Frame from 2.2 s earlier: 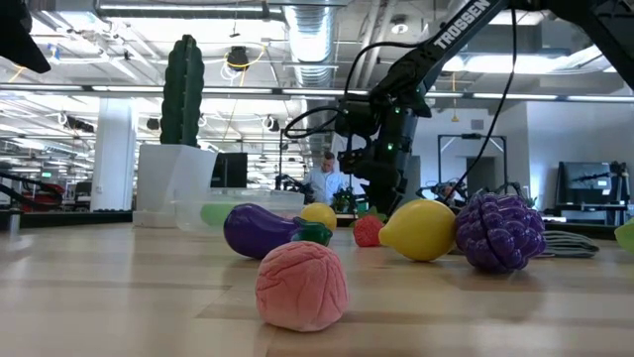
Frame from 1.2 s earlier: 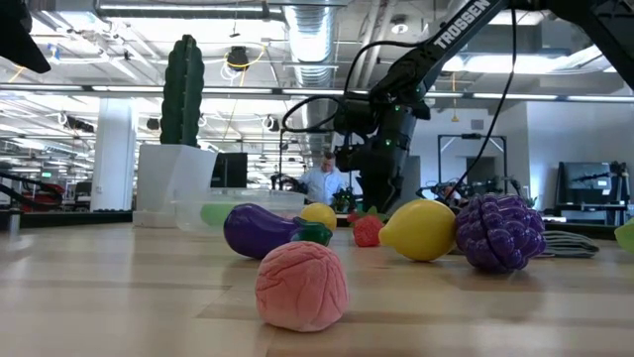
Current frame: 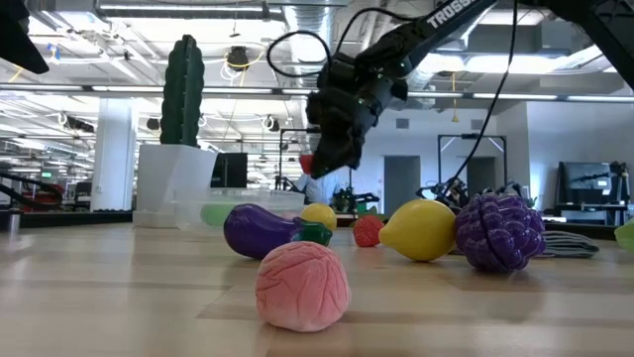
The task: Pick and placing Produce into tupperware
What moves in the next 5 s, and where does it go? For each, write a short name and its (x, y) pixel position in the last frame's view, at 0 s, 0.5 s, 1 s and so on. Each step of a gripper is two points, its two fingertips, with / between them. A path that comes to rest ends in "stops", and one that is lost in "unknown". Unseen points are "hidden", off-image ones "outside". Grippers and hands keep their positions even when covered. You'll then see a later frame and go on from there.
small red strawberry: (310, 165) (282, 139) (272, 132) (266, 130) (265, 135) (265, 141) (265, 140) (241, 157) (251, 167) (260, 176) hidden
robot's left gripper: (44, 70)/(21, 19) (52, 70)/(31, 22) (52, 70)/(31, 22) (56, 68)/(33, 21) (63, 67)/(42, 24) (64, 67)/(43, 25) (64, 67)/(43, 25) (58, 70)/(39, 27) (63, 68)/(43, 26) stops
robot's right gripper: (310, 168)/(312, 176) (284, 144)/(285, 153) (265, 130)/(267, 140) (264, 136)/(267, 144) (264, 138)/(268, 145) (265, 149)/(269, 156) (263, 146)/(268, 154) (241, 164)/(248, 172) (258, 174)/(265, 181) (257, 172)/(268, 184) (279, 165)/(287, 178)

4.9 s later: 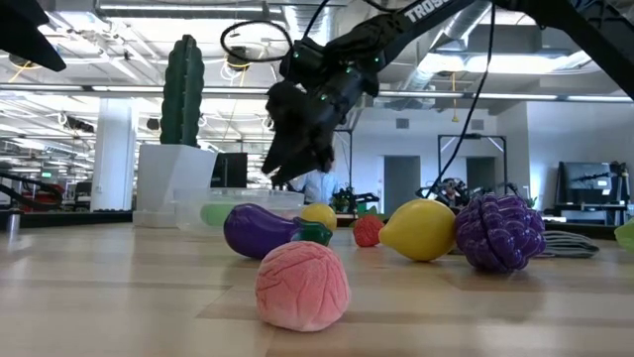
robot's left gripper: (63, 68)/(44, 25) (63, 67)/(44, 23) (64, 68)/(46, 26) (95, 57)/(83, 33) (121, 58)/(125, 46) (125, 52)/(131, 45) (130, 52)/(140, 46) stops
robot's right gripper: (265, 169)/(275, 182) (353, 142)/(352, 156) (403, 92)/(401, 105) (478, 82)/(481, 97) (574, 104)/(582, 119) outside outside outside outside outside outside

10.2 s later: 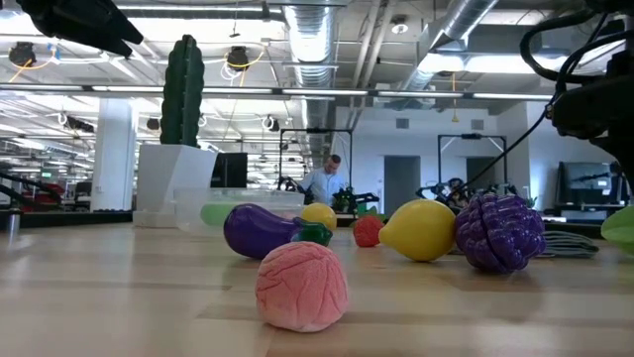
light green leafy toy vegetable: (627, 229) (625, 212) (594, 168) (517, 90) (443, 33) (399, 48) (397, 128) (395, 208) (394, 224) stops
purple toy eggplant: (273, 232) (273, 232) (273, 232) (273, 232) (273, 232) (272, 232) (262, 233) (253, 234) stops
large strawberry with green leaves: (369, 228) (369, 228) (369, 228) (369, 228) (369, 228) (366, 229) (347, 231) (328, 234) (347, 236) (375, 238) (386, 239)
robot's left gripper: (131, 53)/(141, 43) (131, 53)/(141, 43) (131, 53)/(141, 43) (132, 52)/(142, 42) (134, 52)/(146, 42) (134, 52)/(146, 41) (136, 50)/(148, 37) (137, 49)/(150, 34) (137, 49)/(150, 34) (137, 49)/(150, 34) (134, 54)/(146, 40)
robot's right gripper: outside outside (598, 163)/(632, 173) (499, 67)/(518, 91) (433, 16)/(443, 44) (383, 26)/(390, 52) (316, 66)/(322, 89) (284, 77)/(286, 92) (309, 78)/(312, 92) (320, 79)/(320, 95) (326, 97)/(333, 121)

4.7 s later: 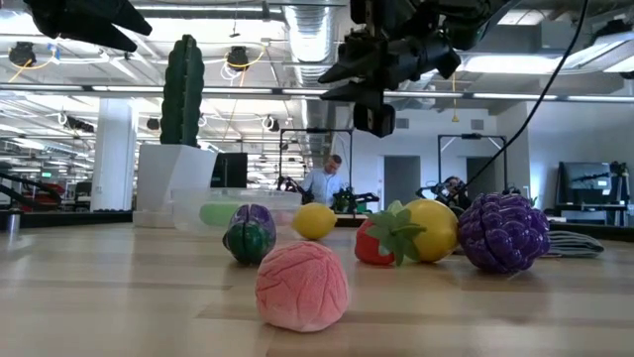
light green leafy toy vegetable: (392, 224) (392, 224) (392, 224) (392, 224) (392, 224) (390, 224) (375, 222) stops
robot's left gripper: (137, 49)/(150, 34) (134, 53)/(144, 44) (132, 51)/(139, 52) (132, 49)/(138, 53) (131, 50)/(138, 53) (131, 51)/(138, 53) (130, 52)/(136, 55) (130, 52)/(137, 55) (129, 53)/(136, 56) (123, 67)/(132, 71) (123, 70)/(132, 74)
robot's right gripper: (320, 80)/(322, 97) (329, 101)/(345, 136) (353, 138)/(384, 166) (375, 159)/(411, 180) (380, 163)/(417, 182) (369, 195)/(407, 213) (366, 199)/(403, 215) (352, 193)/(388, 211) (359, 195)/(395, 214) (357, 190)/(391, 210) (349, 187)/(404, 216)

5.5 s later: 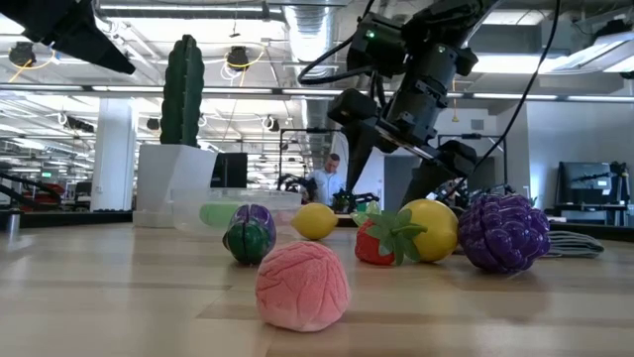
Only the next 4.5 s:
light green leafy toy vegetable: (374, 222) (369, 222) (364, 221) (361, 221) stops
robot's right gripper: (347, 189)/(400, 216) (342, 201)/(396, 227) (339, 217)/(397, 243) (335, 214)/(389, 240) (330, 211)/(380, 236) (337, 214)/(377, 233) (338, 214)/(375, 232) (338, 214)/(375, 232) (339, 215)/(375, 232) (342, 215)/(371, 229)

